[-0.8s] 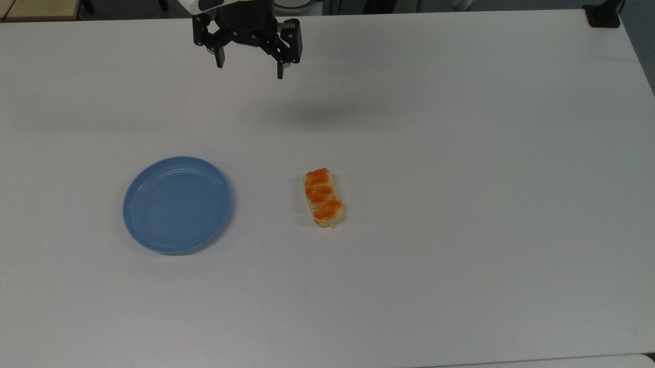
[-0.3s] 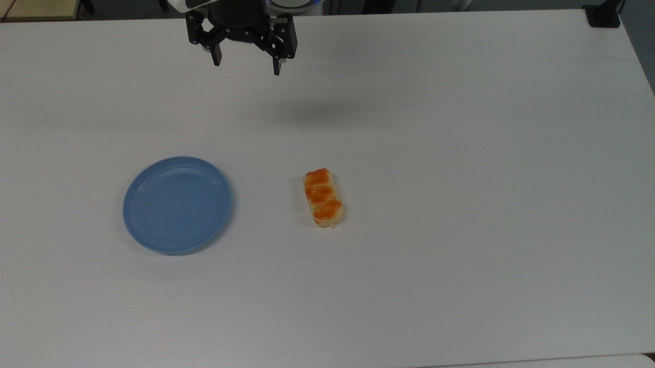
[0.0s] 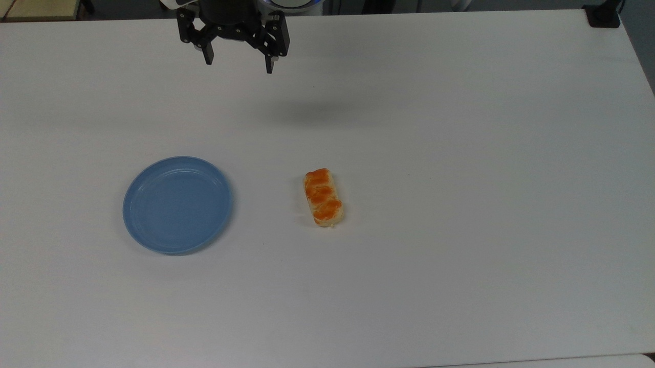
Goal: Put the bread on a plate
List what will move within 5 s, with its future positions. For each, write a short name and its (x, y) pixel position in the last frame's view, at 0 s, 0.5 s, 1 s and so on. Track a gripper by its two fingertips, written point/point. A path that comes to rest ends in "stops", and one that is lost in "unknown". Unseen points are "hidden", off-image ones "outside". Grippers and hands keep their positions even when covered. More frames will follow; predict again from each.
golden bread loaf: (323, 197) (323, 197) (323, 197) (323, 197) (323, 197) (323, 197) (322, 202) (255, 189) (175, 188) (176, 205) (178, 205)
gripper: (211, 60)/(266, 68) (213, 68)/(268, 75) (247, 125)/(300, 129) (277, 159)/(326, 159) (302, 183)/(347, 180) (305, 200)/(341, 198) (312, 204)/(329, 203) (253, 190)/(268, 190) (160, 185)/(183, 187) (149, 196)/(192, 200) (144, 176)/(196, 185)

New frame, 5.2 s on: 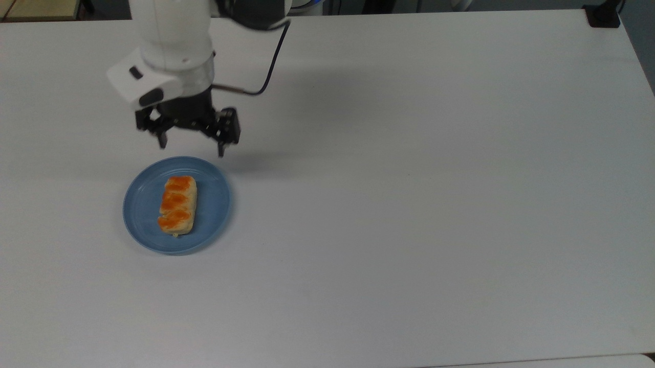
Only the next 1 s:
gripper: (167, 142)/(219, 150) (219, 66)/(273, 68) (206, 57)/(261, 60)

